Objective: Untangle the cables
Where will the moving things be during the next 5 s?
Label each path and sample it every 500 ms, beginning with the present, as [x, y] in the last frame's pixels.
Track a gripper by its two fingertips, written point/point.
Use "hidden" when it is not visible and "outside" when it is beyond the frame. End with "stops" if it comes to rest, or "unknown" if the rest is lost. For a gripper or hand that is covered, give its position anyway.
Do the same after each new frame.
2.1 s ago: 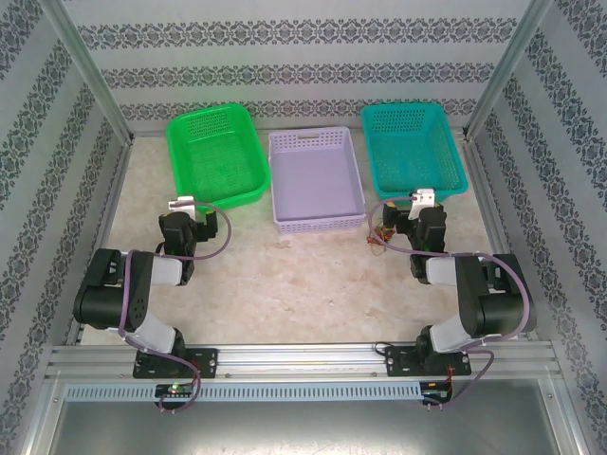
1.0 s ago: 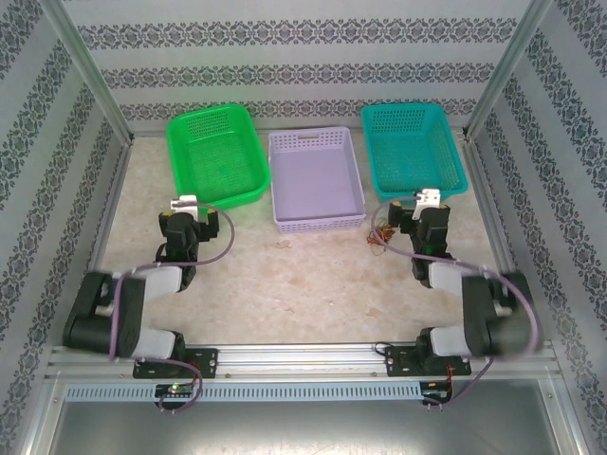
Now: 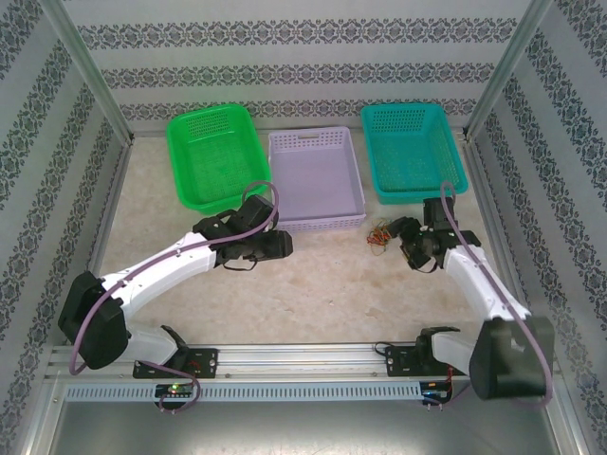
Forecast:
tangled multicolored cable bundle: [381, 235] [380, 236] [369, 232] [336, 249] [319, 250] [313, 245] [294, 251] [287, 255] [280, 258] [249, 266] [232, 273]
red cable: [381, 236] [381, 237] [371, 234] [338, 251] [324, 248] [317, 241] [301, 246] [303, 251] [305, 257] [334, 254] [362, 249]
yellow cable: [380, 236] [379, 237] [368, 231] [334, 248] [317, 249] [311, 245] [293, 252] [285, 255] [278, 258] [248, 266] [232, 272]
robot's left gripper: [271, 250]/[288, 247] [279, 240]/[296, 237] [293, 237]/[309, 231] [318, 239]/[333, 231] [316, 246]/[316, 246] [304, 239]/[304, 239] [287, 243]/[287, 242] [291, 246]/[291, 246] [273, 249]/[273, 249] [238, 257]/[238, 257] [222, 259]/[222, 259]
robot's right gripper: [390, 233]/[403, 253] [380, 235]/[386, 242] [378, 233]/[380, 234] [337, 251]/[338, 251] [326, 250]/[327, 251] [323, 243]/[325, 245] [316, 251]/[327, 257] [315, 249]/[316, 249] [333, 251]/[333, 252] [367, 251]/[368, 251] [394, 242]/[394, 242]

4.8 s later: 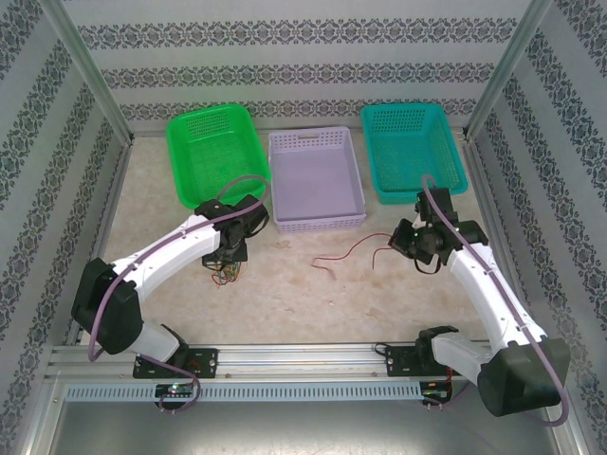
tangled multicolored cable bundle: [226, 271] [241, 275] [243, 270] [243, 270] [243, 270] [243, 270] [243, 270] [243, 270] [245, 272] [249, 276] [254, 271]
red cable: [356, 251] [373, 246] [347, 226] [340, 204] [350, 188] [371, 175] [393, 162] [405, 156] stops
yellow cable: [226, 271] [242, 273] [244, 268] [244, 268] [244, 268] [244, 268] [244, 268] [244, 268] [246, 270] [252, 273] [261, 267]
robot's left gripper: [222, 258]/[222, 258] [227, 257]/[245, 256] [257, 233]/[279, 225] [276, 227]/[295, 211] [285, 227]/[298, 199] [275, 217]/[293, 193] [263, 223]/[282, 200] [245, 239]/[267, 220] [223, 272]/[243, 259] [242, 280]/[242, 279] [247, 275]/[248, 274]
robot's right gripper: [394, 244]/[394, 245] [389, 241]/[390, 242] [366, 218]/[366, 218] [358, 190]/[359, 190] [366, 177]/[366, 177] [428, 96]/[428, 97] [406, 155]/[411, 165] [409, 122]/[419, 133] [309, 260]/[323, 261] [274, 271]/[287, 274] [260, 270]/[263, 271]

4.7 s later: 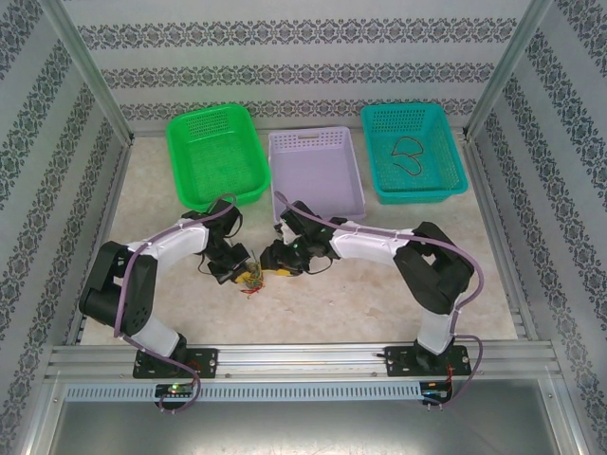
tangled multicolored cable bundle: [251, 278] [255, 267] [258, 260] [259, 268] [260, 277] [257, 277] [250, 270] [243, 263] [234, 263] [221, 264] [211, 268]
yellow cable: [254, 274] [265, 263] [275, 256] [281, 265] [288, 274] [303, 272] [322, 263] [340, 254] [353, 240] [341, 227] [410, 232]
robot's left gripper: [246, 278]/[246, 278] [244, 265]/[244, 265] [251, 258]/[251, 258] [226, 267]/[235, 262] [245, 281]/[260, 275] [249, 284]/[263, 280] [245, 269]/[245, 269] [230, 263]/[230, 263] [217, 265]/[217, 265] [208, 267]/[208, 267] [198, 270]/[198, 270]
robot's right gripper: [262, 270]/[275, 273] [282, 262]/[282, 263] [312, 249]/[312, 249] [329, 267]/[329, 267] [335, 273]/[336, 273] [336, 273]/[336, 273] [357, 260]/[358, 260] [401, 246]/[402, 246] [435, 226]/[435, 226] [433, 199]/[434, 199] [452, 166]/[453, 167]

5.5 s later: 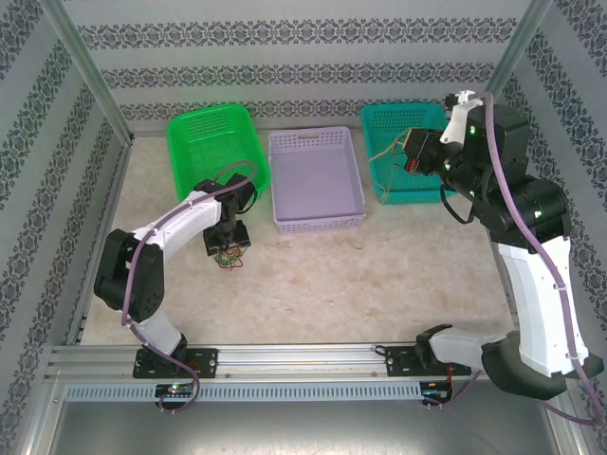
yellow cable: [387, 171] [356, 191] [324, 212] [305, 226] [305, 229] [305, 232] [303, 210] [296, 189] [292, 176] [291, 179] [289, 183]
robot's left gripper: [218, 253]/[239, 248] [247, 207]/[264, 197] [277, 205]/[281, 176] [294, 214]/[294, 185] [289, 221]/[289, 191] [293, 218]/[293, 210] [284, 149]/[284, 149] [285, 119]/[285, 119] [288, 101]/[288, 101] [293, 94]/[294, 94] [296, 89]/[296, 89]
robot's right gripper: [411, 137]/[412, 137] [362, 150]/[363, 150] [330, 174]/[330, 174] [317, 183]/[317, 183] [321, 182]/[321, 182] [315, 185]/[316, 185] [299, 219]/[311, 215] [340, 211]/[350, 217] [307, 222]/[321, 226] [293, 220]/[311, 205] [285, 218]/[305, 201]

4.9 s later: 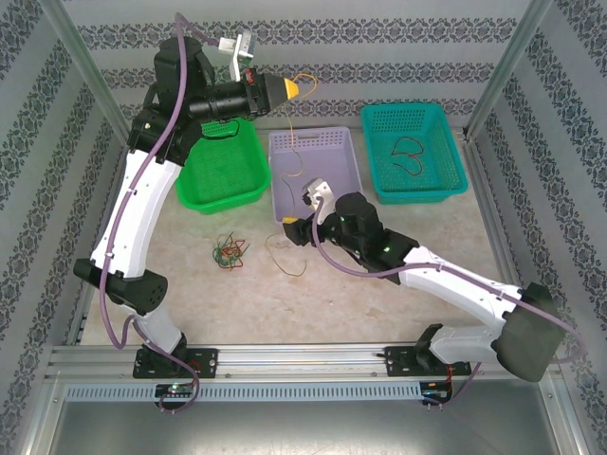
yellow cable: [290, 185] [285, 174] [284, 169] [299, 142] [309, 112] [325, 142] [321, 175] [320, 181] [318, 178] [322, 182] [312, 187]
robot's left gripper: [295, 90]/[295, 90] [293, 84]/[294, 84] [291, 34]/[291, 34] outside outside [302, 51]/[302, 51] [307, 113]/[307, 113] [310, 133]/[311, 133] [293, 100]/[294, 100] [304, 113]/[304, 113] [309, 148]/[309, 148]
robot's right gripper: [285, 219]/[305, 203] [279, 204]/[282, 202] [269, 222]/[269, 222] [290, 167]/[291, 167] [314, 101]/[314, 101] [325, 164]/[325, 165] [323, 192]/[337, 196] [347, 175]/[364, 180] [352, 189]/[369, 194] [352, 191]/[369, 196] [353, 194]/[370, 199]

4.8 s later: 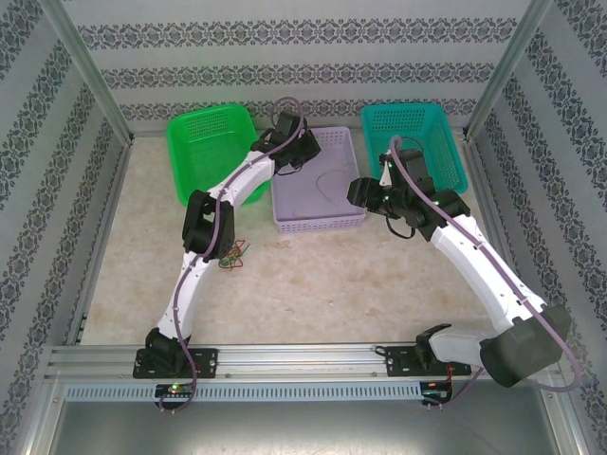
tangled multicolored cable bundle: [230, 252] [230, 252] [230, 252] [230, 252] [231, 253] [238, 259] [254, 262] [269, 264] [274, 264] [267, 261] [260, 263]
yellow cable: [322, 190] [299, 183] [303, 180] stops
robot's left gripper: [314, 148]/[314, 148] [297, 143]/[297, 143] [289, 141]/[307, 129] [213, 205]/[233, 192] [213, 251]/[233, 243] [234, 258]/[235, 258] [269, 260]/[269, 260] [272, 262]/[273, 262] [271, 262]/[271, 262] [267, 254]/[267, 254] [249, 261]/[252, 260]
robot's right gripper: [353, 192]/[370, 198] [353, 196]/[370, 201] [353, 196]/[371, 201] [320, 226]/[336, 223] [274, 259]/[287, 256] [277, 253]/[288, 255] [278, 250]/[288, 253] [274, 250]/[283, 254] [278, 252]/[279, 252] [315, 253]/[315, 253] [328, 257]/[328, 257]

